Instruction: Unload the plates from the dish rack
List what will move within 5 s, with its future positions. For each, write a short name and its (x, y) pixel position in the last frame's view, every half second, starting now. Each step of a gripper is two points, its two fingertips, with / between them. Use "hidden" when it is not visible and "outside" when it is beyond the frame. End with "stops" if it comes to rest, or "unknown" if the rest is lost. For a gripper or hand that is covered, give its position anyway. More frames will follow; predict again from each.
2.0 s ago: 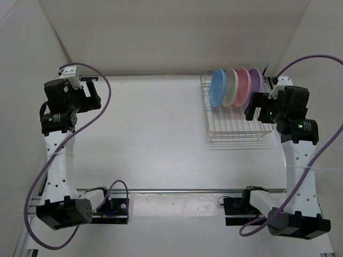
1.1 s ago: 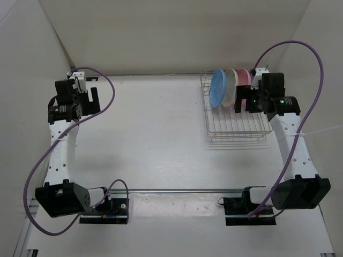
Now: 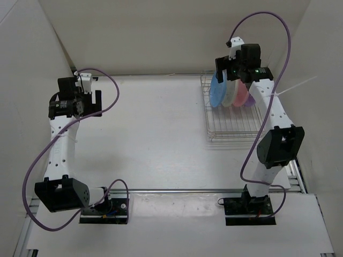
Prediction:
blue plate: (218, 88) (218, 88) (218, 88) (218, 88) (218, 88) (218, 88) (218, 88) (218, 83) (221, 63) (210, 57) (195, 72)
robot's left gripper: (79, 110)/(99, 111) (77, 108)/(98, 108) (77, 105)/(97, 106) (76, 106)/(96, 106) (75, 105)/(96, 106) (75, 107)/(95, 107) (75, 107)/(95, 106) (76, 106)/(96, 106) (77, 105)/(97, 105) (100, 83)/(117, 83) (145, 67)/(156, 70)
robot's right gripper: (216, 76)/(234, 71) (212, 82)/(228, 76) (212, 85)/(226, 80) (215, 83)/(225, 80) (221, 83)/(226, 82) (223, 83)/(226, 82) (226, 82)/(227, 82) (229, 78)/(230, 78) (236, 55)/(237, 55) (229, 52)/(230, 52) (210, 66)/(211, 65)

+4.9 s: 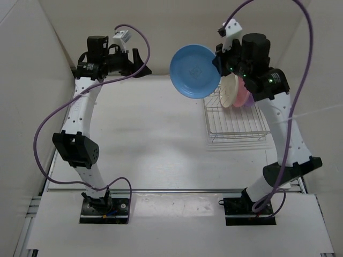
blue plate: (195, 71) (194, 76) (189, 77) (185, 78) (181, 79) (146, 95) (130, 106) (133, 109) stops
robot's left gripper: (139, 69)/(151, 71) (157, 66)/(167, 71) (165, 67)/(174, 72) (172, 67)/(173, 67) (164, 73)/(164, 73) (110, 97)/(110, 96) (114, 111)/(115, 110) (122, 112)/(123, 112) (120, 113)/(122, 111) (118, 114)/(130, 107) (102, 116)/(117, 113)
robot's right gripper: (214, 61)/(215, 60) (211, 66)/(211, 65) (206, 64)/(207, 63) (204, 62)/(205, 62) (202, 63)/(220, 55) (220, 65)/(242, 59) (227, 68)/(248, 61) (229, 71)/(251, 62) (230, 70)/(252, 62) (230, 74)/(252, 66) (228, 85)/(246, 76)

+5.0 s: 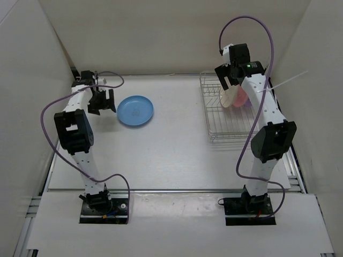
cream plate: (229, 88) (229, 88) (229, 88) (229, 88) (229, 88) (228, 88) (229, 85) (234, 73) hidden (205, 75) (194, 87)
robot's left gripper: (101, 114)/(116, 111) (84, 94)/(103, 94) (82, 98)/(100, 97) (79, 100)/(97, 98) (77, 100)/(95, 98) (78, 102)/(96, 100) (79, 102)/(97, 100) (80, 101)/(98, 98) (85, 92)/(102, 89) (133, 76)/(144, 79) (161, 76)/(169, 83)
robot's right gripper: (228, 85)/(246, 76) (228, 82)/(245, 74) (228, 83)/(239, 78) (232, 82)/(237, 80) (238, 80)/(239, 80) (238, 80)/(239, 80) (238, 77)/(238, 77) (245, 70)/(245, 70) (252, 61)/(252, 61) (226, 61)/(227, 61) (209, 70)/(210, 70)

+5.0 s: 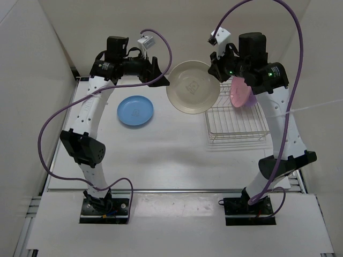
cream plate: (193, 87) (190, 87) (186, 86) (153, 90) (122, 95) (124, 101) (130, 102) (132, 104) (134, 108) stops
robot's left gripper: (162, 77)/(170, 83) (174, 82)/(175, 83) (170, 81)/(172, 82) (156, 89)/(157, 89) (110, 101)/(111, 100) (114, 109)/(115, 108) (117, 107)/(118, 106) (119, 109)/(120, 108) (119, 112)/(127, 106) (115, 113)/(127, 105) (114, 118)/(127, 112)
robot's right gripper: (209, 71)/(209, 70) (205, 71)/(205, 71) (204, 71)/(209, 67) (207, 77)/(225, 67) (215, 78)/(234, 68) (217, 80)/(236, 70) (217, 81)/(236, 70) (217, 80)/(236, 70) (217, 79)/(236, 68) (218, 77)/(237, 66) (219, 79)/(239, 69)

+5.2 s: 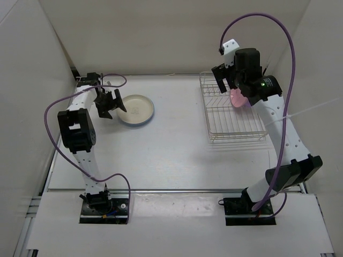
robot's left gripper: (113, 118)/(126, 111) (111, 114)/(125, 107) (113, 111)/(126, 105) (116, 111)/(129, 104) (119, 111)/(131, 104) (116, 113)/(128, 107) (102, 117)/(116, 112) (93, 111)/(109, 108) (89, 113)/(105, 110) stops
robot's right gripper: (222, 82)/(242, 72) (224, 81)/(244, 72) (224, 81)/(244, 72) (224, 81)/(244, 72) (224, 81)/(244, 71) (225, 81)/(245, 72) (241, 80)/(257, 73) (242, 80)/(255, 74) (243, 84)/(249, 81) (248, 81)/(249, 81) (247, 80)/(248, 80)

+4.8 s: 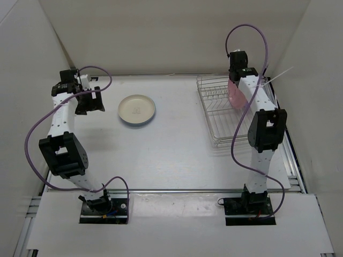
pink plate: (238, 89) (239, 76) (244, 67) (223, 70) (205, 82) (201, 87) (202, 89) (200, 85) (178, 89) (136, 92) (130, 101)
robot's left gripper: (88, 113)/(104, 110) (89, 112)/(105, 108) (91, 96)/(108, 93) (139, 74)/(149, 78) (180, 83)/(187, 91) (181, 85)/(189, 91) (181, 83)/(184, 86) (180, 81)/(181, 81) (160, 86)/(161, 86) (113, 99)/(113, 99) (114, 109)/(115, 109)
robot's right gripper: (248, 82)/(249, 81) (248, 75)/(249, 75) (262, 60)/(263, 59) (240, 58)/(241, 58) (219, 74)/(220, 73) (216, 75)/(217, 75) (218, 77)/(219, 76) (215, 78)/(219, 75) (211, 78)/(229, 68) (222, 73)/(242, 64) (223, 73)/(243, 63)

